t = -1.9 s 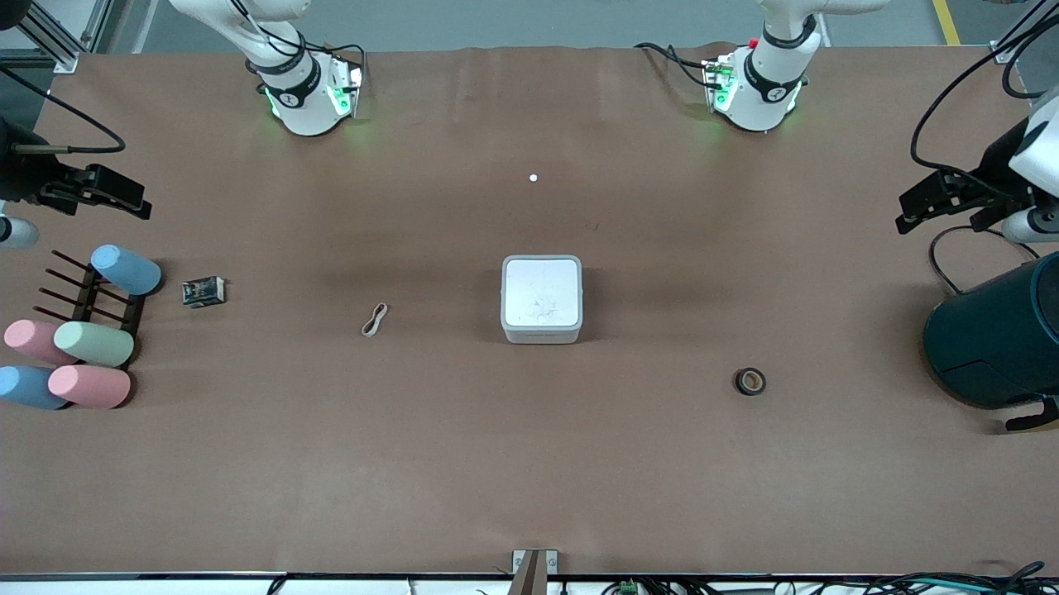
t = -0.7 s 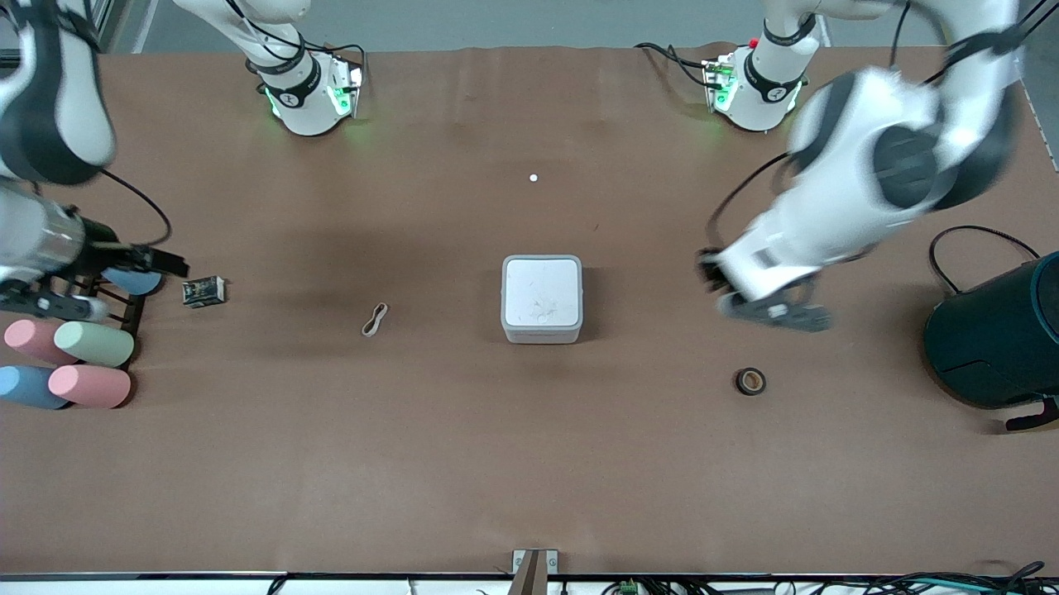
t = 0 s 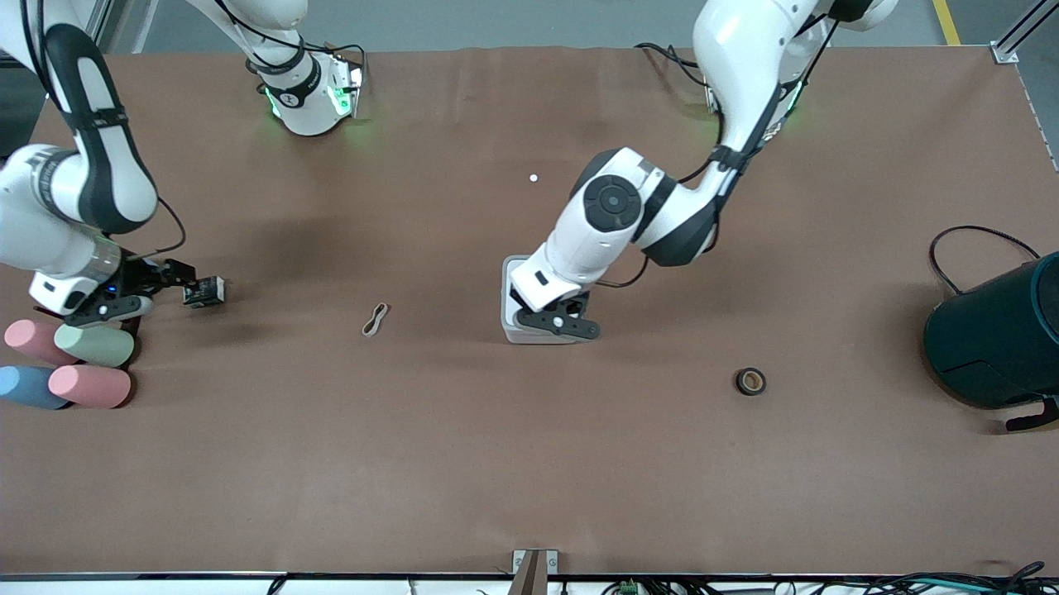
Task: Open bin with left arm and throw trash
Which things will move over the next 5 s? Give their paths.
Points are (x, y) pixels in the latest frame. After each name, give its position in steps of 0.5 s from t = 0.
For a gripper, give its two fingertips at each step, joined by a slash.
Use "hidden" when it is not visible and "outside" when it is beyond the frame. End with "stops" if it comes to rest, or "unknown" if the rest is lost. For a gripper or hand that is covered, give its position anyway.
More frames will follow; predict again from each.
small black box: (204, 293) (204, 293) (204, 293) (203, 288) (236, 286) (359, 292) (485, 296) (531, 288) (531, 294) (529, 299) (528, 302)
robot's left gripper: (535, 315)/(535, 315) (528, 315)/(528, 315) (562, 317)/(562, 317) (685, 348)/(688, 349) (737, 375)/(773, 387) (736, 376)/(779, 392) (744, 381)/(771, 391) (743, 383)/(766, 391) (715, 376)/(739, 384) (662, 352)/(685, 356) (577, 312)/(601, 315)
robot's right gripper: (151, 298)/(195, 286) (165, 298)/(206, 288) (179, 297)/(218, 288) (193, 294)/(224, 286) (197, 286)/(216, 283) (332, 282)/(353, 286) (476, 299)/(496, 305) (520, 288)/(540, 292) (511, 292)/(540, 299) (504, 285)/(548, 296) (422, 289)/(466, 309)

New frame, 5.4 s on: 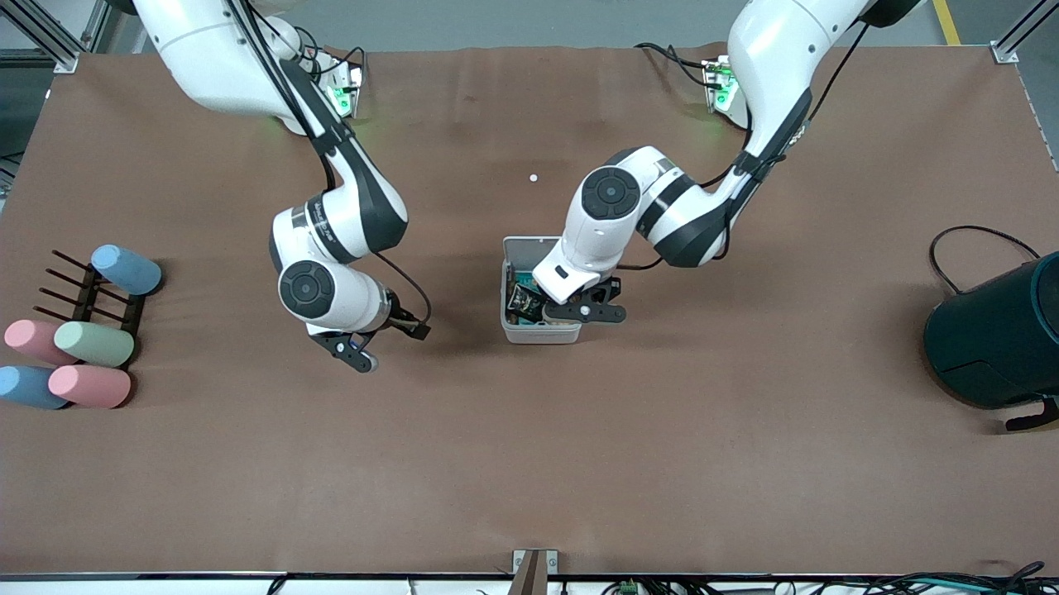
beige rubber band: hidden (376, 319) (376, 320) (384, 323) (439, 318) (493, 312) (542, 309) (551, 315) stops
robot's left gripper: (558, 303)/(582, 305) (551, 306)/(596, 309) (631, 335)/(684, 330) (754, 312)/(815, 309) (901, 217)/(974, 214) (900, 212)/(971, 209) (909, 213)/(980, 210) (909, 217)/(980, 214) (910, 218)/(981, 214) (923, 220)/(994, 215) (925, 223)/(995, 218)
robot's right gripper: (384, 303)/(420, 327) (373, 300)/(409, 317) (372, 310)/(401, 322) (383, 319)/(385, 320) (402, 321)/(405, 322) (503, 305)/(506, 306) (536, 303)/(540, 305) (538, 290)/(557, 297) (507, 302)/(531, 316) (337, 276)/(364, 295) (149, 210)/(200, 220)

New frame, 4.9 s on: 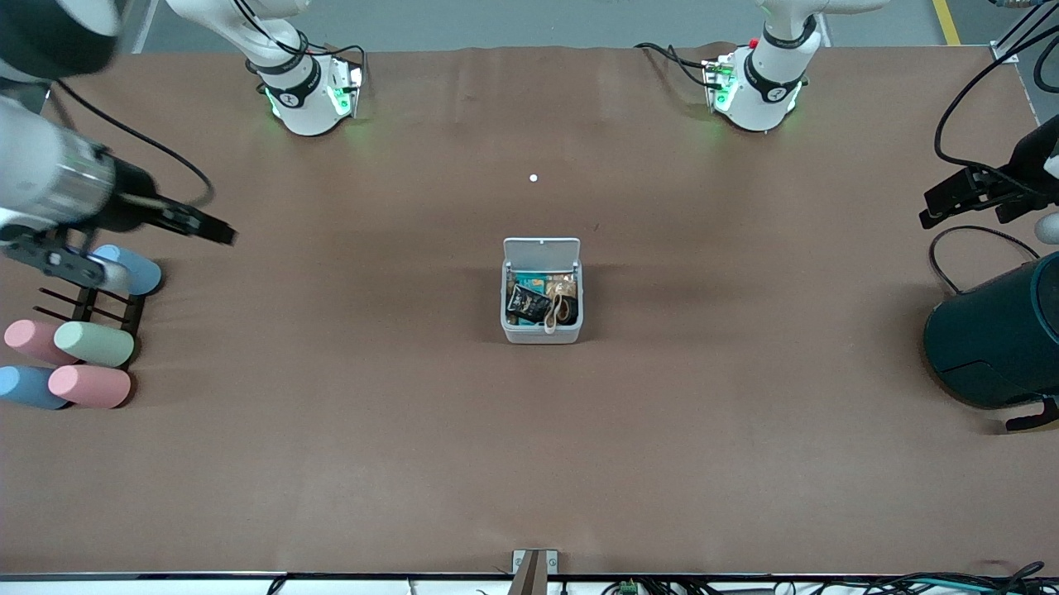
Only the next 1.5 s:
robot's right gripper: (196, 225)/(234, 238) (97, 205)/(159, 208) (66, 207)/(133, 206) (53, 196)/(124, 194)

